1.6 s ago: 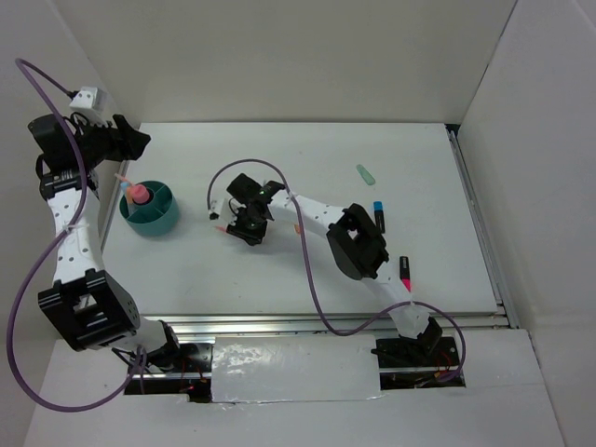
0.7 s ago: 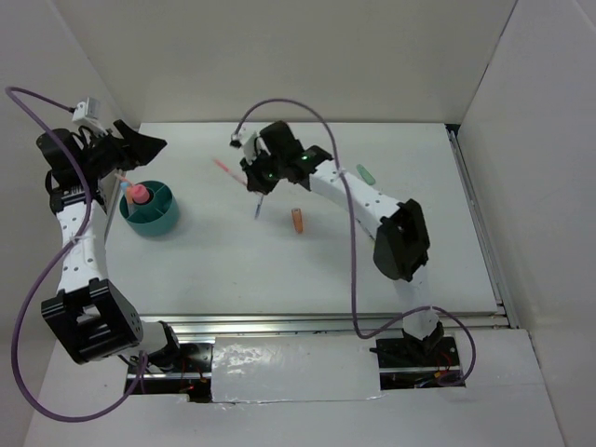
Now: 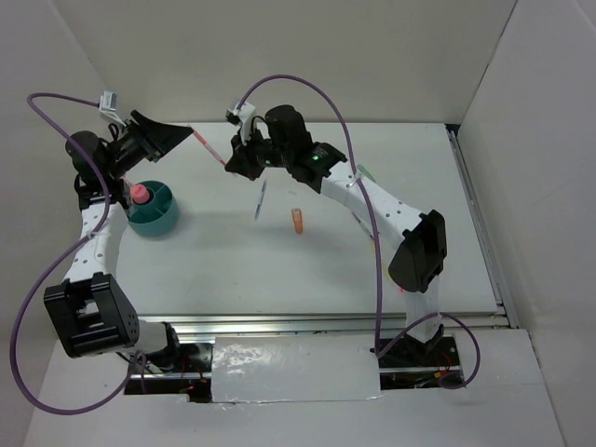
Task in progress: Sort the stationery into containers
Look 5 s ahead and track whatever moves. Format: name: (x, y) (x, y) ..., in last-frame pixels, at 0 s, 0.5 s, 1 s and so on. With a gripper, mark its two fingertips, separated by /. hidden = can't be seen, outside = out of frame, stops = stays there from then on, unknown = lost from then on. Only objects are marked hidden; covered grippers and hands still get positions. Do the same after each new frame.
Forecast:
orange-pink pen: (210, 148) (179, 143) (149, 140) (130, 164) (135, 169) (144, 176) (141, 179) (137, 181) stops
grey pen: (366, 230) (366, 230) (366, 230) (366, 230) (366, 230) (366, 230) (366, 230) (366, 230) (366, 230) (362, 222) (345, 187)
robot's left gripper: (185, 133)/(191, 128) (196, 132)/(197, 131) (134, 115)/(136, 114) (120, 139)/(123, 139) (130, 152)/(132, 152) (140, 155)/(142, 154) (141, 160)/(155, 160) (136, 134)/(156, 137) (138, 135)/(159, 138) (145, 136)/(165, 138) (168, 125)/(183, 126)
robot's right gripper: (226, 167)/(226, 167) (221, 172)/(222, 171) (262, 182)/(275, 172) (325, 182)/(340, 177) (349, 196)/(360, 192) (355, 200)/(365, 197) (358, 215)/(361, 214) (354, 225)/(359, 222) (359, 227)/(364, 224) (362, 228)/(365, 227) (343, 186)/(344, 186)

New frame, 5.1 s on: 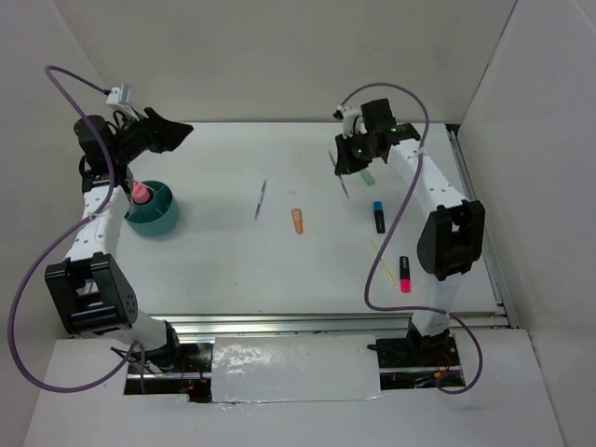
grey pen: (338, 174) (299, 168) (271, 166) (218, 157) (160, 151) (137, 160) (141, 174) (138, 181) (134, 183) hidden hidden
yellow pen: (383, 264) (383, 264) (383, 264) (383, 264) (383, 264) (383, 264) (383, 264) (383, 264) (382, 264) (339, 210) (290, 179)
robot's left gripper: (179, 125)/(193, 126) (235, 130)/(243, 132) (258, 140)/(262, 142) (240, 136)/(240, 136) (147, 128)/(147, 128) (131, 140)/(131, 140) (132, 157)/(145, 157) (129, 155)/(148, 155) (129, 150)/(148, 150) (168, 134)/(183, 136) (245, 151)/(255, 156)
robot's right gripper: (336, 173)/(337, 173) (279, 164)/(280, 163) (268, 163)/(268, 163) (273, 168)/(282, 158) (341, 205)/(351, 201) (374, 222)/(385, 219) (374, 242)/(385, 239) (371, 263)/(380, 260) (378, 267)/(383, 266) (346, 221)/(346, 221) (276, 180)/(276, 180)

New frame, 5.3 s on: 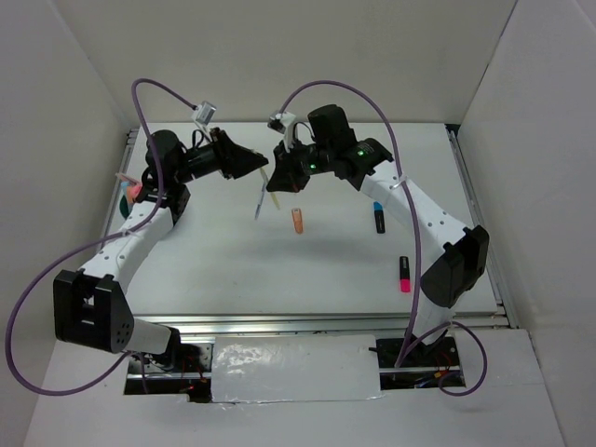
yellow pen: (267, 183) (203, 142) (159, 155) (147, 169) hidden hidden (133, 183) stops
blue pen: (261, 199) (261, 199) (261, 199) (261, 199) (261, 199) (261, 199) (261, 199) (257, 203) (249, 212) (190, 138) (154, 148)
robot's left gripper: (262, 156)/(267, 158) (188, 113)/(188, 113) (140, 137)/(140, 137) (142, 151)/(144, 151) (143, 154)/(156, 154) (256, 129)/(268, 133) (259, 175)/(269, 176) (263, 185)/(271, 186) (262, 194)/(263, 194) (194, 111)/(195, 112) (147, 130)/(148, 130)
robot's right gripper: (268, 187)/(268, 187) (275, 183)/(285, 174) (286, 182)/(298, 177) (284, 188)/(296, 184) (272, 189)/(286, 186) (352, 168)/(367, 169) (364, 182)/(379, 182) (366, 181)/(381, 181) (366, 181)/(380, 181) (356, 181)/(370, 180) (348, 183)/(362, 182)

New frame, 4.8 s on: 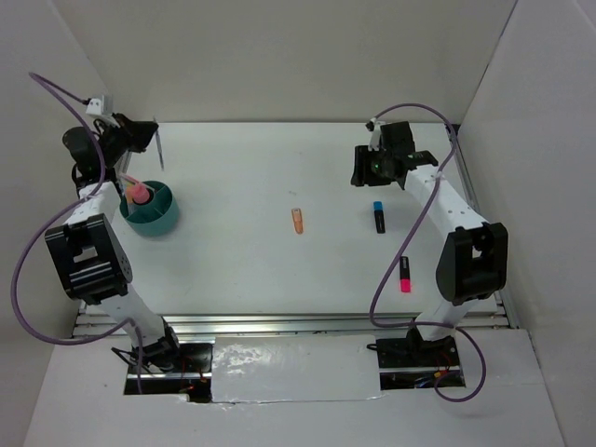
blue pen: (158, 143) (147, 155) (149, 164) (147, 174) (133, 181) (133, 181) hidden hidden hidden (133, 181) (133, 181)
black highlighter with blue cap: (379, 217) (379, 217) (379, 217) (379, 217) (379, 217) (379, 217) (370, 213) (354, 208) (295, 202) (257, 198) (235, 192)
robot's left gripper: (156, 123)/(156, 123) (143, 135)/(143, 136) (147, 147)/(148, 147) (147, 153)/(154, 156) (119, 97)/(130, 102) (180, 144)/(204, 156) (168, 163)/(193, 169) (179, 173)/(197, 175) (223, 176)/(234, 178) (240, 184)/(248, 184) (236, 185)/(238, 184)
robot's right gripper: (352, 182)/(366, 181) (348, 184)/(362, 182) (348, 183)/(362, 181) (349, 183)/(364, 180) (362, 185)/(375, 183) (382, 218)/(401, 216) (375, 217)/(389, 216) (354, 210)/(361, 209) (268, 193)/(273, 188) (253, 200)/(257, 193) (246, 201)/(254, 188)

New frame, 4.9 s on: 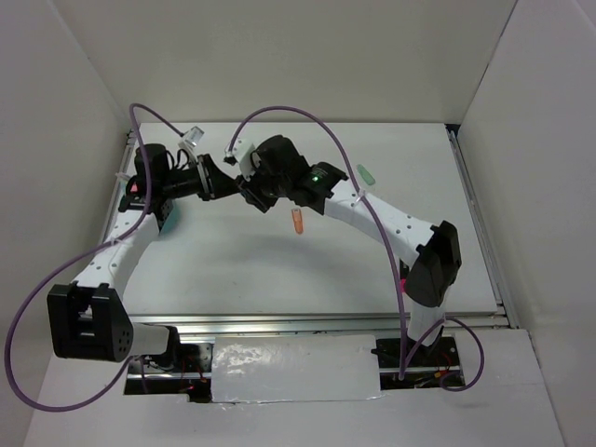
black highlighter with blue cap: (250, 197) (174, 176) (156, 185) (160, 192) (165, 198) stops
black highlighter with pink cap: (404, 274) (404, 274) (404, 274) (404, 274) (404, 274) (406, 275) (347, 219) (312, 217) (297, 237) (297, 237) (260, 197)
robot's left gripper: (241, 186)/(243, 186) (155, 160)/(160, 160) (152, 176)/(157, 176) (152, 175)/(170, 177) (152, 161)/(172, 163) (154, 161)/(174, 163) (247, 169)/(255, 193) (300, 230)/(288, 248) (305, 244)/(295, 251) (307, 252)/(302, 255) (298, 222)/(296, 228)
robot's right gripper: (248, 199)/(253, 191) (299, 201)/(314, 189) (345, 209)/(362, 203) (394, 247)/(411, 248) (399, 264)/(415, 265) (402, 268)/(409, 268) (347, 185)/(354, 184) (290, 224)/(295, 223) (287, 231)/(293, 230) (288, 232)/(293, 231) (297, 197)/(320, 195)

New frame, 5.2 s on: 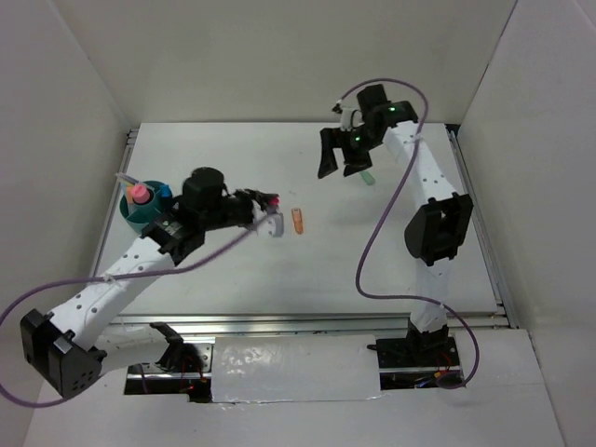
black highlighter with pink cap: (260, 197) (191, 187) (158, 188) (162, 193) (166, 198) (166, 198) (166, 198) (166, 198) (166, 198) hidden hidden
small pale green highlighter: (365, 174) (365, 174) (365, 174) (365, 174) (365, 174) (365, 174) (365, 175) (364, 175) (301, 171) (266, 181) (259, 183)
robot's left gripper: (278, 197)/(278, 203) (171, 154)/(176, 156) (158, 166)/(163, 168) (162, 171)/(167, 173) (158, 172)/(169, 175) (175, 150)/(193, 159) (184, 151)/(203, 161) (186, 148)/(204, 156) (223, 161)/(237, 164) (241, 171)/(250, 170) (248, 180)/(253, 179)
robot's right gripper: (319, 177)/(342, 176) (350, 180)/(375, 180) (352, 183)/(376, 183) (353, 186)/(378, 185) (368, 179)/(391, 178) (370, 178)/(391, 172) (361, 176)/(375, 171) (363, 181)/(367, 179) (297, 175)/(301, 170) (270, 186)/(274, 179) (260, 189)/(263, 181)

